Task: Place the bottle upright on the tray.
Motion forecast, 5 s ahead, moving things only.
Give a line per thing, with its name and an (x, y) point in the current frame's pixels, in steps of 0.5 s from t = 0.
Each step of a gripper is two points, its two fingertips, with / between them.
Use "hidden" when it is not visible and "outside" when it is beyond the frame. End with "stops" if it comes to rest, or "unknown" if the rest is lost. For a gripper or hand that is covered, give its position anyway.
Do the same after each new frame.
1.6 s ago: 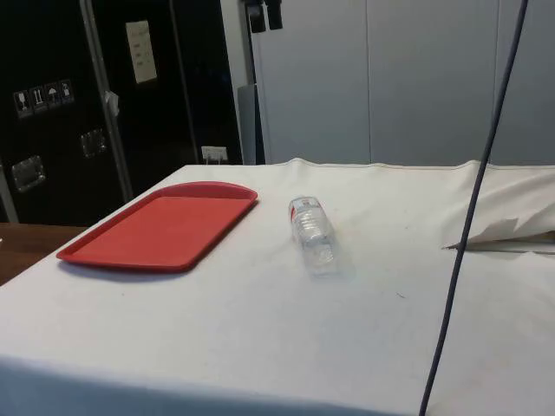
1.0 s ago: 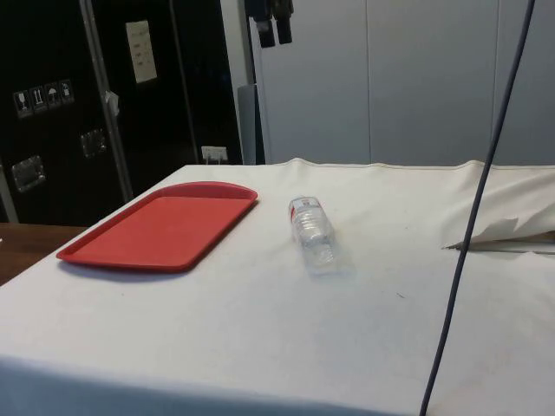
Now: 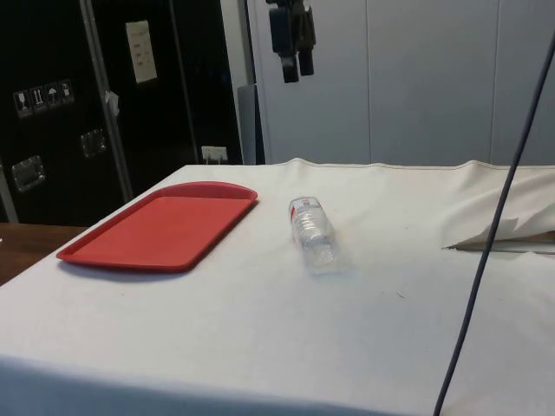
black two-finger gripper: (291, 81)/(307, 74) (298, 92)/(313, 83) (304, 102)/(319, 93) (310, 113)/(324, 103) (305, 129)/(320, 118) (301, 142)/(319, 129) (298, 153)/(319, 139) (298, 158)/(321, 144) (297, 162)/(320, 147) (292, 177)/(317, 161) (289, 180)/(318, 164)

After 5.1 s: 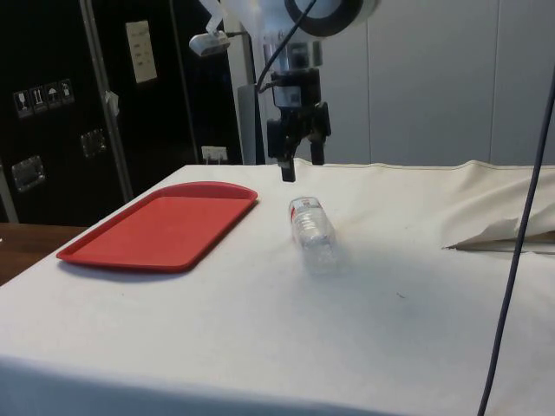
black two-finger gripper: (289, 180)/(318, 164) (288, 182)/(321, 166) (287, 184)/(324, 169) (284, 190)/(323, 175) (279, 196)/(321, 182) (276, 201)/(320, 188) (275, 201)/(320, 189) (273, 198)/(319, 188) (272, 198)/(318, 191) (273, 198)/(321, 194) (275, 200)/(325, 195)

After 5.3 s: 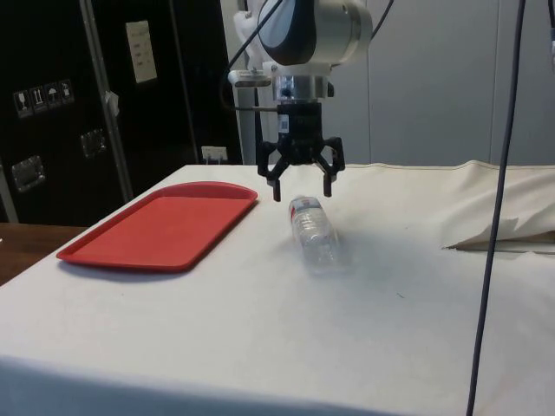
black two-finger gripper: (277, 201)/(328, 196) (278, 206)/(330, 201) (278, 207)/(330, 203) (278, 210)/(330, 206) (278, 211)/(330, 206) (280, 214)/(331, 208) (282, 216)/(333, 209) (282, 218)/(332, 211) (280, 220)/(331, 214) (280, 225)/(332, 218) (281, 224)/(333, 218)

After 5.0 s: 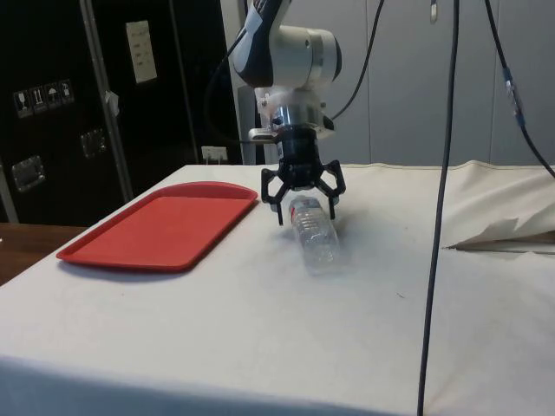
clear plastic water bottle: (311, 227) (310, 220) (309, 213) (306, 199) (302, 180) (300, 162) (297, 141) (295, 121) (292, 101) (288, 86) (280, 80)
black two-finger gripper: (281, 224)/(333, 218) (285, 217)/(327, 212) (290, 209)/(320, 205) (289, 196)/(315, 192) (284, 178)/(311, 175) (280, 159)/(308, 155) (278, 138)/(306, 134) (275, 118)/(304, 114) (273, 99)/(300, 94) (269, 85)/(296, 80) (261, 78)/(288, 73)

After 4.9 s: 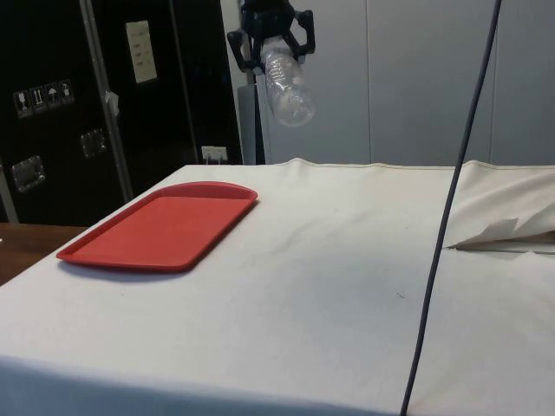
clear plastic water bottle: (284, 80) (265, 83) (243, 89) (229, 95) (215, 101) (201, 107) (199, 108) (196, 108) (196, 110) (194, 112) (186, 115)
black two-finger gripper: (265, 78)/(292, 73) (246, 80)/(273, 74) (225, 85)/(253, 77) (213, 89)/(239, 80) (200, 93)/(225, 83) (187, 97)/(211, 87) (185, 97)/(208, 86) (182, 96)/(206, 85) (182, 98)/(206, 87) (181, 100)/(204, 88) (174, 103)/(197, 91)

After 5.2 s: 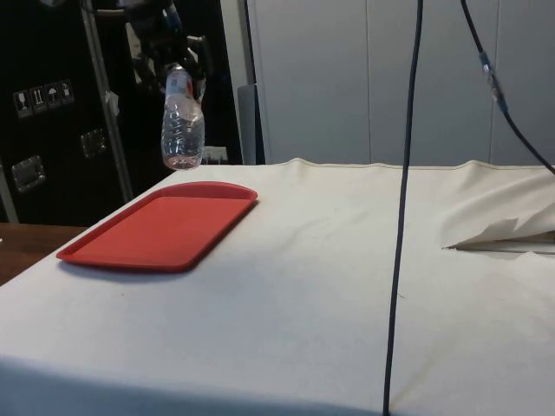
clear plastic water bottle: (182, 116) (177, 123) (176, 128) (179, 130) (183, 129) (186, 128) (186, 129) (186, 134) (182, 145) (179, 155) (177, 161)
black two-finger gripper: (172, 104)/(194, 93) (169, 110)/(191, 99) (170, 116)/(192, 104) (173, 118)/(194, 106) (179, 118)/(196, 104) (184, 117)/(199, 103) (187, 117)/(200, 102) (190, 121)/(200, 107) (187, 134)/(197, 117) (185, 144)/(194, 127) (185, 150)/(193, 133)

